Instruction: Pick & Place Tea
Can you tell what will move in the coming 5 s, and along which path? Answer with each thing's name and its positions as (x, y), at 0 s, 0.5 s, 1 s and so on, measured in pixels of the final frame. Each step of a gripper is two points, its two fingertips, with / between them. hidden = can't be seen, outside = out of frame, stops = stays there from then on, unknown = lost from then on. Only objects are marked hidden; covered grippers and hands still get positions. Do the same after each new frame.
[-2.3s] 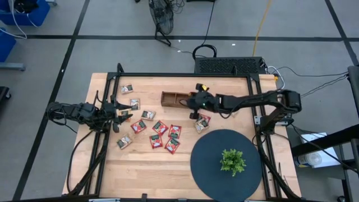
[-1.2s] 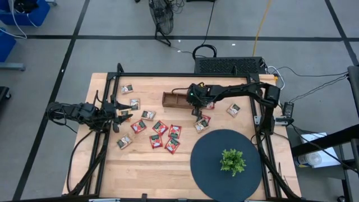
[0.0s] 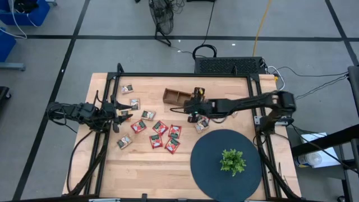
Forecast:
yellow tea bag: (125, 116) (125, 116) (125, 116) (125, 116) (125, 116) hidden hidden hidden hidden hidden (122, 125)
robot's left gripper: (133, 107)/(133, 115) (132, 107)/(133, 114) (129, 101)/(130, 109) (128, 97)/(130, 104) (133, 100)/(134, 106) (140, 109)/(143, 115) (124, 118)/(126, 124) (122, 120)/(124, 126) (120, 117)/(123, 123) (125, 124)/(128, 130) (120, 120)/(125, 124)
robot's right gripper: (187, 101)/(187, 101) (199, 104)/(199, 104) (210, 107)/(210, 107) (219, 99)/(219, 99) (224, 101)/(224, 101) (223, 106)/(223, 106) stops

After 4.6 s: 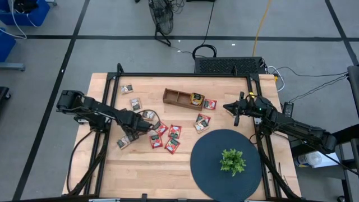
yellow tea bag: hidden (122, 125) (123, 125) (123, 125) (124, 124) (125, 123) hidden (155, 115) (172, 108) (177, 105) (182, 100)
robot's left gripper: (127, 123)/(130, 129) (119, 120)/(125, 124) (125, 121)/(130, 124) (122, 122)/(128, 126) (122, 125)/(128, 128) (125, 126)/(125, 126) (135, 123)/(135, 123) (155, 118)/(155, 118) (170, 107)/(170, 107) (177, 104)/(177, 104) (181, 100)/(181, 100)
robot's right gripper: (222, 108)/(222, 108) (222, 108)/(222, 108) (222, 108)/(222, 108) (222, 108)/(222, 108) (222, 108)/(222, 108) (223, 108)/(223, 108) (223, 108)/(223, 108) (222, 108)/(222, 108) (223, 108)/(223, 108) (225, 101)/(225, 101) (216, 104)/(216, 104)

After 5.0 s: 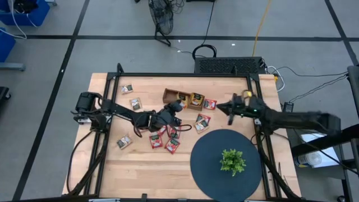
yellow tea bag: (182, 100) (183, 101) (184, 101) (184, 102) (190, 100) (195, 99) (195, 99) (195, 100) (195, 99) hidden hidden
robot's left gripper: (181, 100)/(181, 100) (182, 100)/(182, 100) (183, 102)/(183, 102) (183, 102)/(183, 102) (180, 107)/(180, 108) stops
robot's right gripper: (216, 104)/(216, 104) (190, 100)/(190, 98) (185, 101)/(186, 96) (184, 100)/(184, 99) (191, 91)/(191, 91) (196, 95)/(196, 95) (194, 95)/(194, 95) (193, 95)/(194, 95) (193, 93)/(196, 89) (190, 100)/(190, 100) (192, 104)/(192, 104)

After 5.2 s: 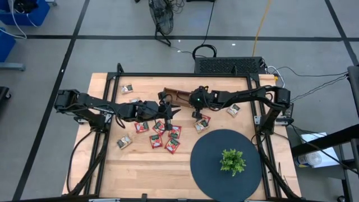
robot's left gripper: (181, 106)/(182, 109) (181, 106)/(182, 109) (172, 83)/(173, 85) (174, 87)/(174, 88) (173, 82)/(173, 82) (170, 86)/(170, 86) (168, 95)/(168, 95) (163, 88)/(163, 88) (155, 101)/(155, 101) (143, 102)/(143, 103) (139, 102)/(139, 102)
robot's right gripper: (193, 103)/(193, 103) (193, 104)/(193, 104) (190, 110)/(190, 110) (198, 114)/(198, 114) (198, 116)/(198, 116) (198, 116)/(198, 116) (199, 116)/(199, 116) (203, 114)/(203, 114) (207, 112)/(207, 112) (207, 112)/(207, 112) (210, 112)/(210, 112)

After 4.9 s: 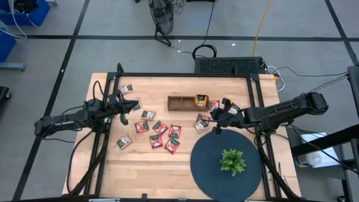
beige tea bag: (233, 110) hidden hidden hidden hidden hidden hidden hidden (217, 94) (208, 97) (204, 100)
robot's right gripper: (209, 112)/(209, 112) (215, 110)/(215, 110) (215, 107)/(215, 107) (216, 104)/(218, 101) (226, 110)/(231, 107) (228, 115)/(233, 111) (231, 113)/(232, 112) (226, 105)/(226, 105) (213, 97)/(213, 97) (206, 99)/(206, 99) (200, 104)/(200, 104)

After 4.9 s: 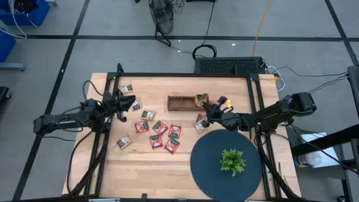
beige tea bag: (205, 99) (203, 103) (202, 103) (202, 103) (202, 103) (202, 103) (200, 103) (190, 89) (178, 95) (176, 97) (175, 95)
robot's left gripper: (136, 96)/(137, 98) (165, 95)/(166, 98) (196, 102)/(199, 107) (193, 95)/(198, 100) (198, 100)/(202, 105) (198, 97)/(202, 101) (201, 100)/(201, 101) (191, 87)/(191, 87) (179, 91)/(179, 91) (177, 94)/(177, 94) (176, 94)/(176, 94)
robot's right gripper: (202, 102)/(202, 102) (197, 105)/(197, 105) (197, 106)/(197, 106) (197, 107)/(197, 107) (197, 107)/(197, 107) (197, 107)/(197, 107) (197, 107)/(197, 107) (196, 110)/(197, 108) (196, 116)/(198, 112) stops

